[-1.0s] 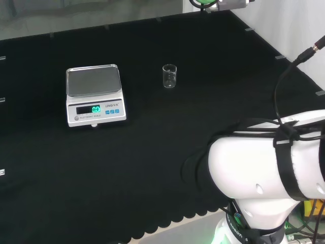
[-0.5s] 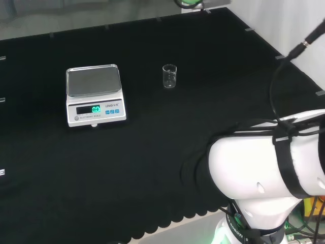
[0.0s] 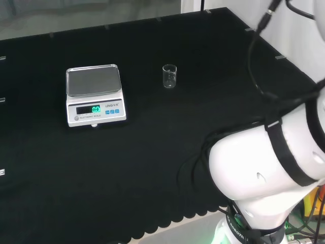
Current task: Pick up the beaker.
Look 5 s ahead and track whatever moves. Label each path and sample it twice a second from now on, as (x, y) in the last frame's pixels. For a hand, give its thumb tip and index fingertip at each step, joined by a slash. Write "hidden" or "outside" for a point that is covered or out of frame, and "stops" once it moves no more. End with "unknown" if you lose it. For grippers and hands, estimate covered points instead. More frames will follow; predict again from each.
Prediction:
five-fingered robot hand: outside outside outside outside outside outside outside (151, 40)/(181, 48) (154, 52)/(182, 58) (156, 63)/(183, 68) (156, 74)/(182, 78)

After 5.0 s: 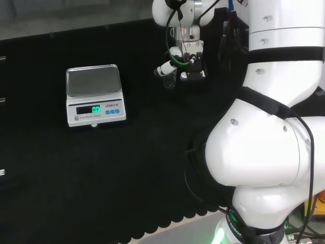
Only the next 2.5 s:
small clear glass beaker: (170, 76) (170, 77) (170, 79) (169, 77) (164, 73) (154, 62)
five-fingered robot hand: (156, 74)/(182, 78) (160, 80)/(180, 80) (161, 81)/(178, 79) (159, 78)/(175, 75) (152, 73)/(168, 68) (142, 62)/(159, 57)

